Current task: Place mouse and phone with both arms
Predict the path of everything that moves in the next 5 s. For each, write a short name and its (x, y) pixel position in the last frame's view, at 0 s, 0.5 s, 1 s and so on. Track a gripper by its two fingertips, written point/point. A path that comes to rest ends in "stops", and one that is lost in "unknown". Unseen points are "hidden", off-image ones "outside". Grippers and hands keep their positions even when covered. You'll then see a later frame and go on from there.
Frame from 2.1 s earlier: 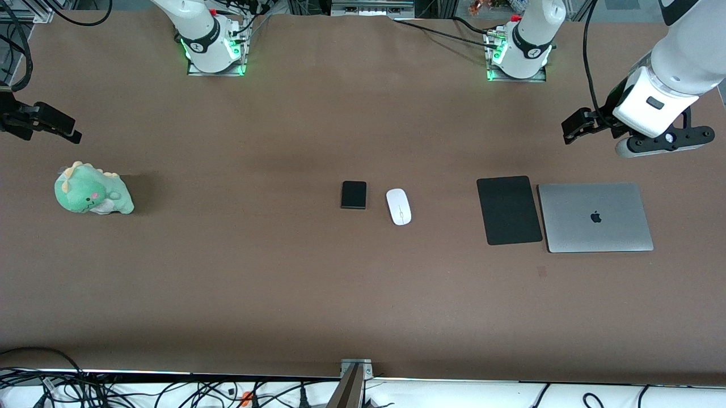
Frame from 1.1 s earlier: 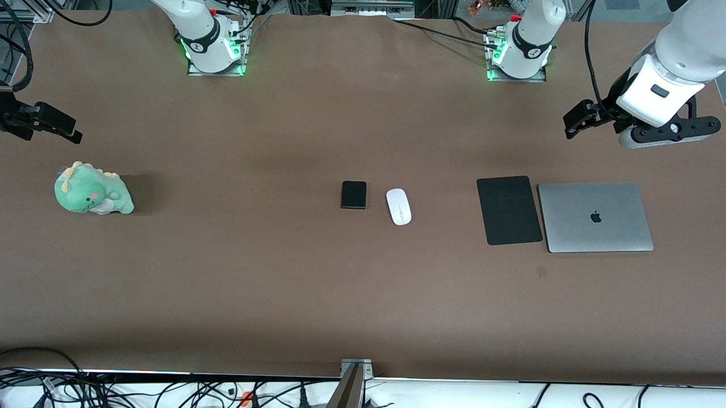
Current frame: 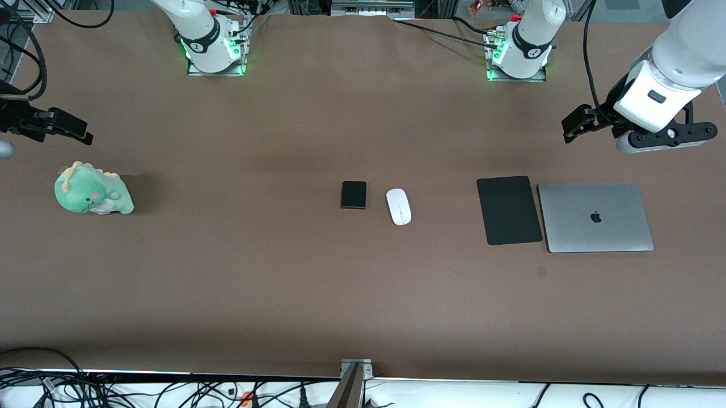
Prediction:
robot's left gripper: (567, 139)/(611, 133) (566, 139)/(611, 134) (566, 140)/(611, 134) (566, 140)/(611, 134) (565, 141)/(609, 135) (564, 141)/(609, 136) (563, 143)/(607, 137) (563, 143)/(607, 138) (555, 149)/(599, 144) (529, 164)/(570, 161) (501, 180)/(539, 179)
robot's right gripper: (46, 138)/(89, 141) (49, 139)/(92, 141) (75, 146)/(117, 146) (124, 172)/(163, 173) (190, 187)/(227, 189) (265, 197)/(299, 200) (316, 195)/(347, 201) (336, 194)/(365, 196) (340, 196)/(368, 196) (340, 201)/(369, 200) (338, 203)/(366, 203)

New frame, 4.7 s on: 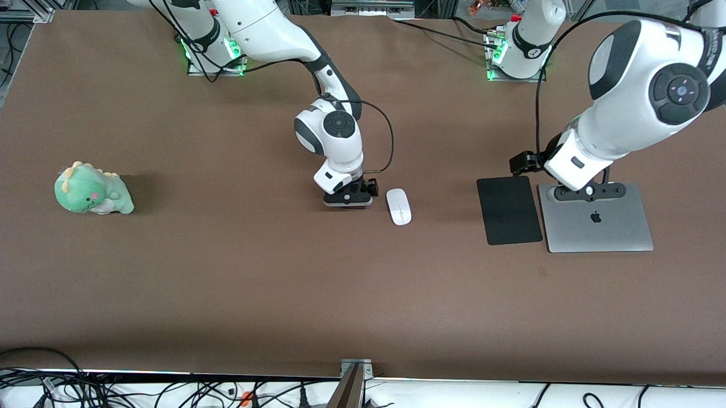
black phone: (354, 195) (354, 195) (353, 196) (341, 206) (294, 225) (231, 230) (188, 220) (171, 208) (163, 204) stops
robot's left gripper: (514, 173)/(554, 171) (486, 183)/(524, 185) (474, 188)/(511, 194) (473, 189)/(509, 195) (453, 198)/(487, 205) (411, 206)/(442, 206) (382, 200)/(412, 196) stops
robot's right gripper: (339, 202)/(367, 202) (340, 204)/(365, 203) (339, 204)/(363, 204) (320, 215)/(345, 215) (267, 239)/(293, 236) (205, 246)/(232, 243) (173, 227)/(199, 224) (156, 216)/(181, 215) (148, 213)/(173, 212) stops

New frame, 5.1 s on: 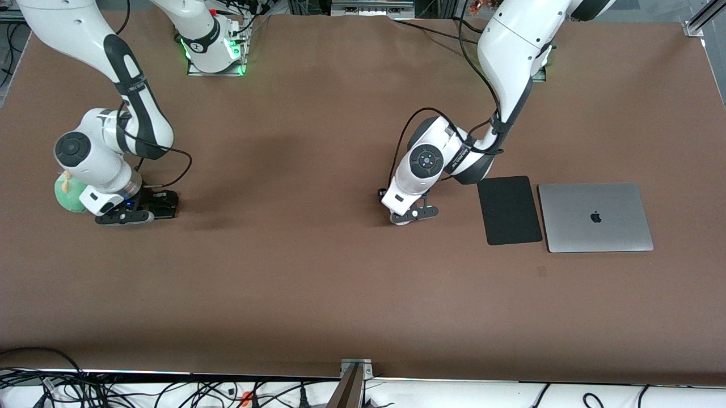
white computer mouse: (398, 206) (399, 207) (408, 212) (435, 220) (472, 209) (499, 202) (503, 203) stops
robot's left gripper: (386, 200)/(409, 196) (388, 200)/(406, 197) (394, 208)/(413, 204) (420, 213)/(439, 209) (462, 200)/(481, 198) (489, 192)/(508, 191) (498, 199)/(519, 197) (506, 207)/(535, 204) (534, 197)/(569, 194) (576, 188)/(615, 185) (583, 153)/(630, 152)
robot's right gripper: (142, 212)/(172, 210) (115, 206)/(149, 202) (93, 192)/(130, 187) (69, 170)/(109, 165) (64, 147)/(107, 145) (67, 131)/(111, 131) (75, 126)/(120, 127) (64, 123)/(109, 126) (61, 119)/(105, 123) (47, 124)/(92, 126) (42, 124)/(88, 125)

